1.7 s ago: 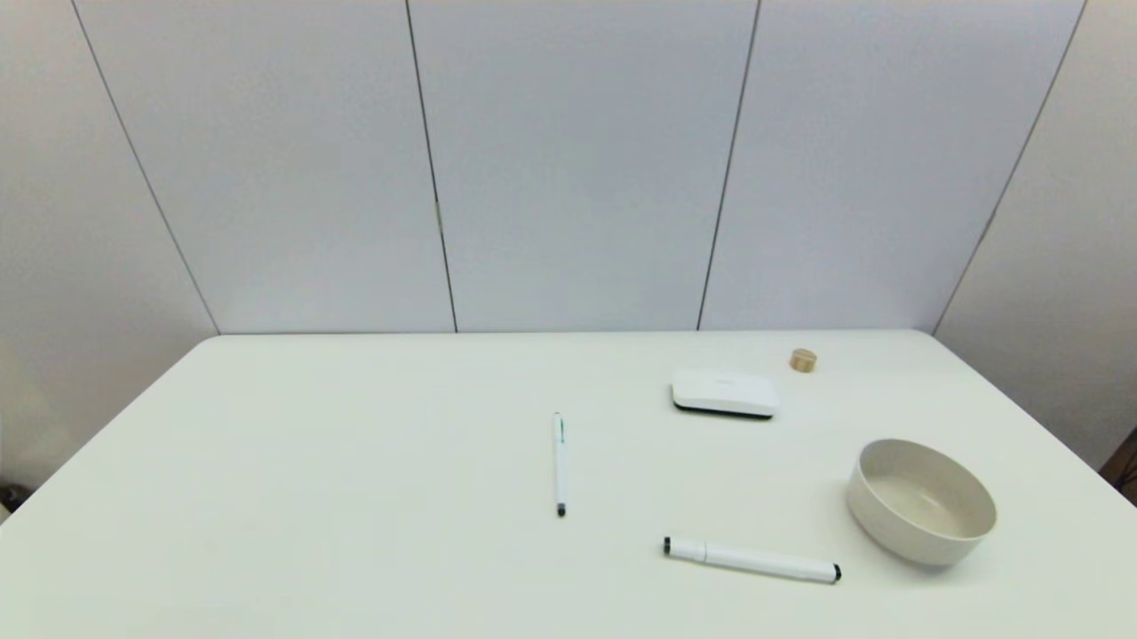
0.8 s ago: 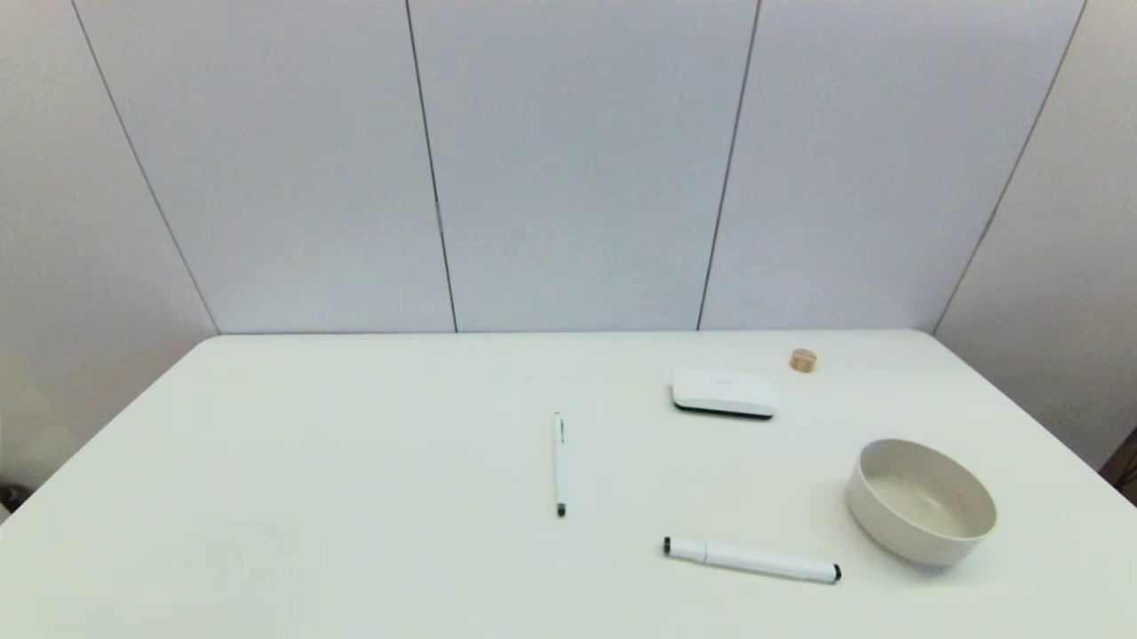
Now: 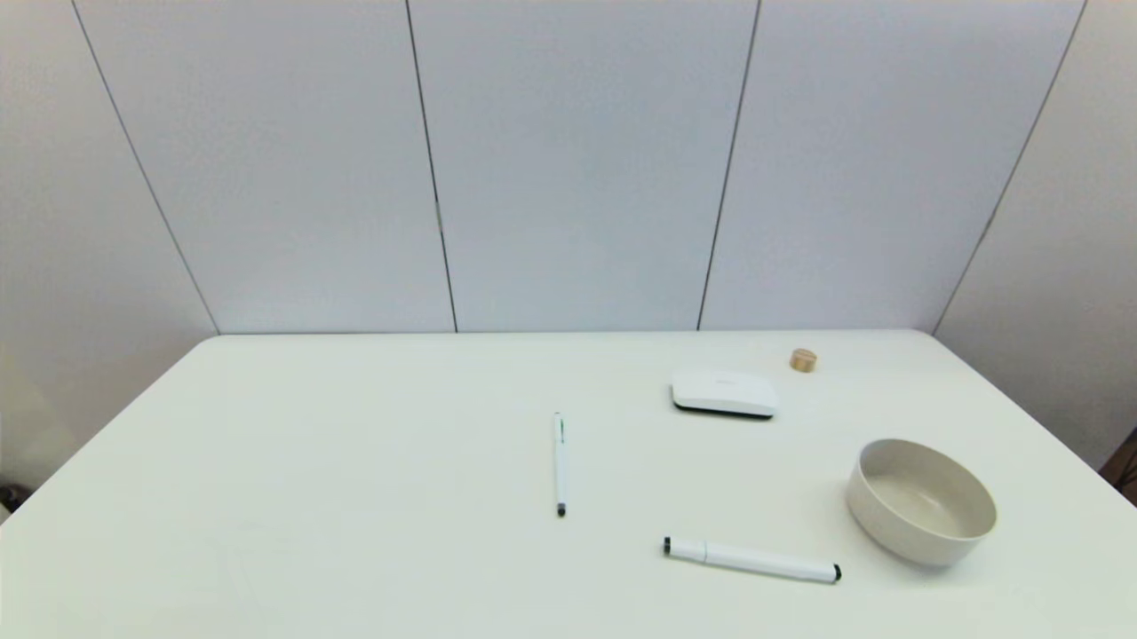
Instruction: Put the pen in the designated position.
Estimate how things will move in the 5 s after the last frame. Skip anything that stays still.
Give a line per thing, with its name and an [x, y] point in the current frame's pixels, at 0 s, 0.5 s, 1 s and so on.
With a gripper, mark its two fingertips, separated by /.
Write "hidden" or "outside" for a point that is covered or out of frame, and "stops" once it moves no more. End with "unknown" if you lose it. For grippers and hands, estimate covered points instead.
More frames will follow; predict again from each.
black robot gripper: outside [1041, 465]/[1059, 366] [886, 443]/[922, 353] [677, 452]/[738, 375] [560, 468]/[635, 402] [488, 460]/[578, 414] [502, 460]/[596, 436] [513, 441]/[607, 424] [512, 447]/[608, 425] [509, 465]/[602, 443] [513, 469]/[600, 450]

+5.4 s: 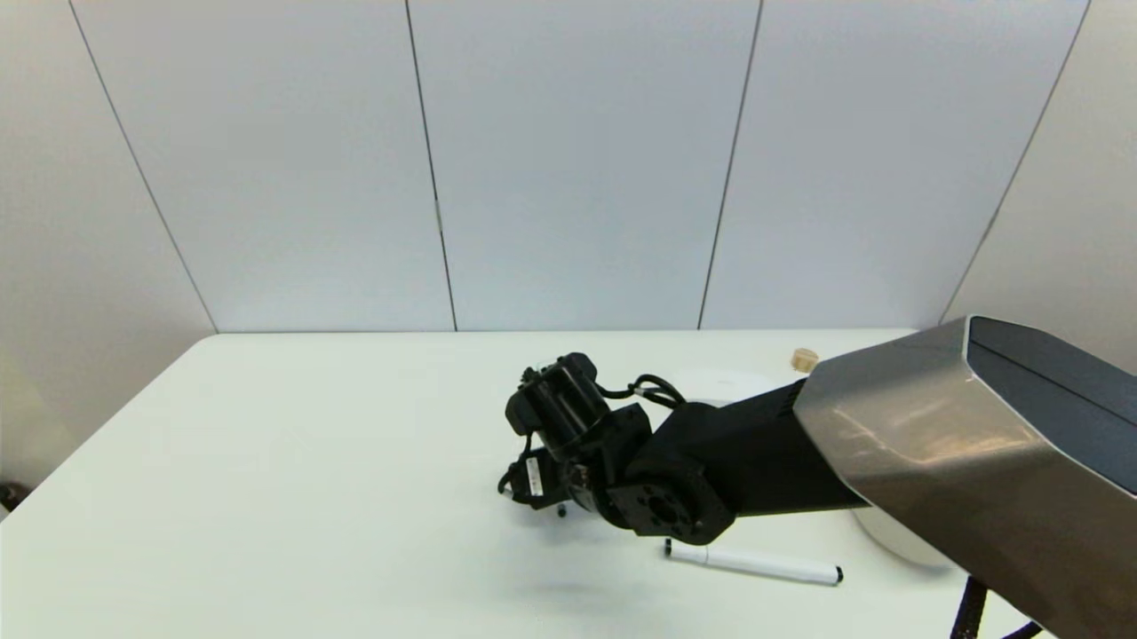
thin white pen: [560, 463] [560, 463] [563, 462] [566, 462] [574, 453] [621, 386] [722, 335] [852, 352] [938, 429] [873, 445] [888, 417]
black robot gripper: [517, 470]/[600, 453] [536, 469]/[589, 456] [548, 468]/[583, 459] [558, 467]/[577, 461] [567, 458]/[583, 453] [613, 391]/[629, 386] [710, 335]/[726, 330] [835, 345]/[850, 339] [917, 418]/[931, 411] [854, 435]/[868, 428] [869, 408]/[883, 401]

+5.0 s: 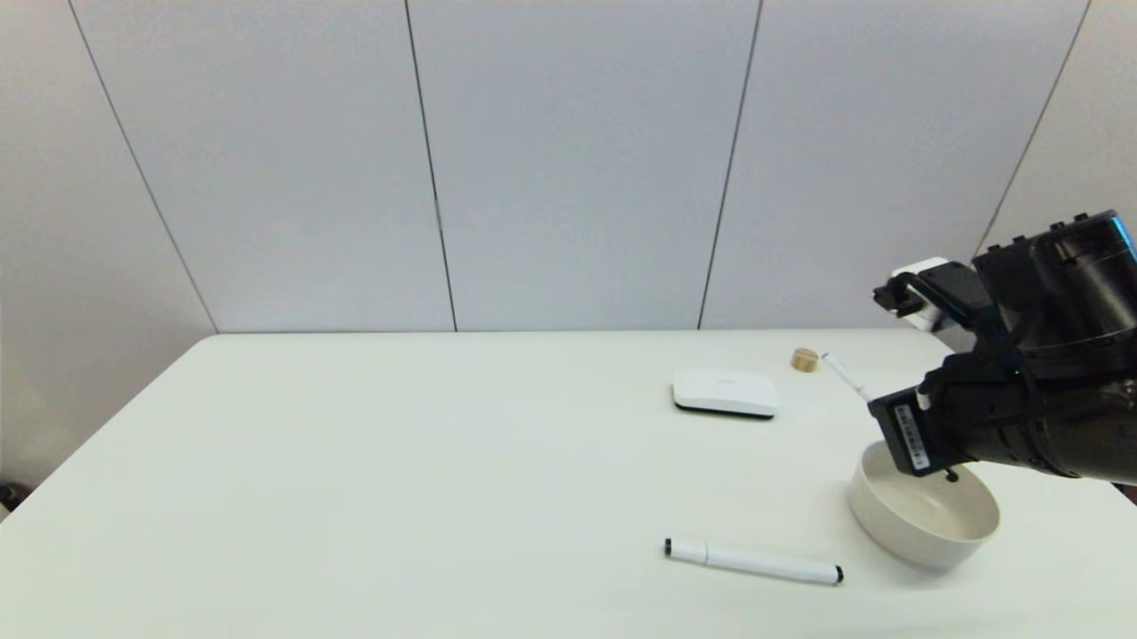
thin white pen: [888, 417] [1009, 448] [1108, 477] [1132, 497] [1135, 525] [1135, 511] [1129, 512] [1121, 535] [1095, 538] [1088, 509] [1081, 526]
black robot gripper: [869, 408]/[883, 401] [984, 437]/[999, 430] [1077, 465]/[1093, 457] [1100, 467]/[1116, 460] outside [1120, 504]/[1133, 498] [1118, 514]/[1131, 506] [1111, 533]/[1123, 525] [1086, 535]/[1097, 528] [1077, 506]/[1088, 499] [1067, 520]/[1078, 515]

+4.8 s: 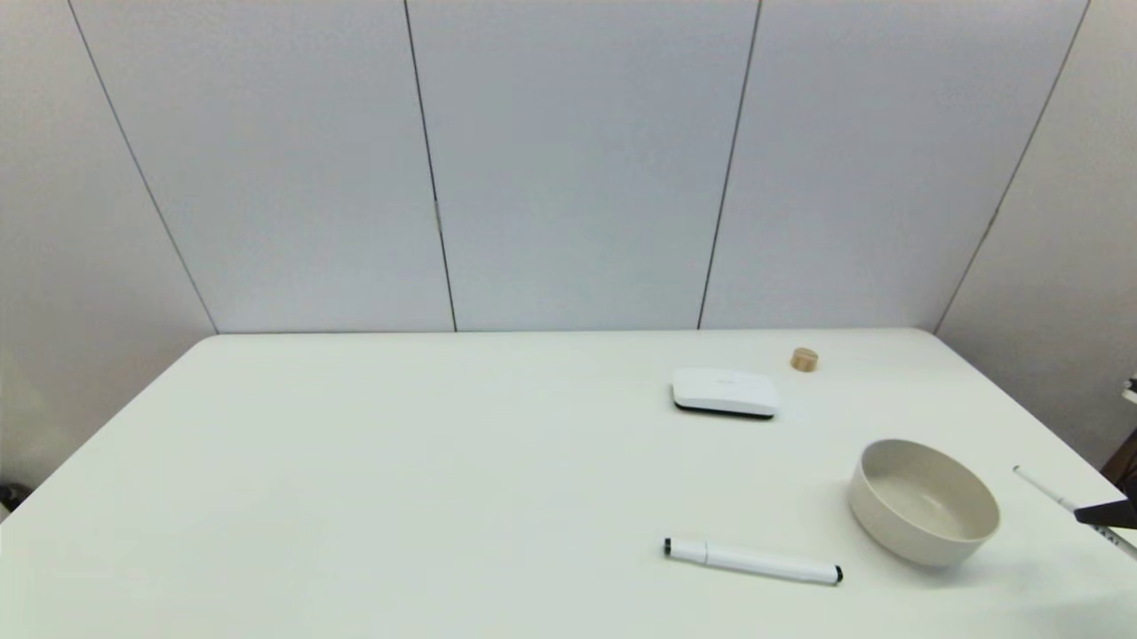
thin white pen: [1087, 520] [1071, 535] [1060, 538] [1054, 542] stops
black robot gripper: [1075, 515]/[1085, 509] [1057, 528]/[1067, 523] [1032, 521]/[1044, 516] [1023, 520]/[1035, 515] [1011, 521]/[1047, 511] [1002, 522]/[1062, 508] outside outside outside outside outside

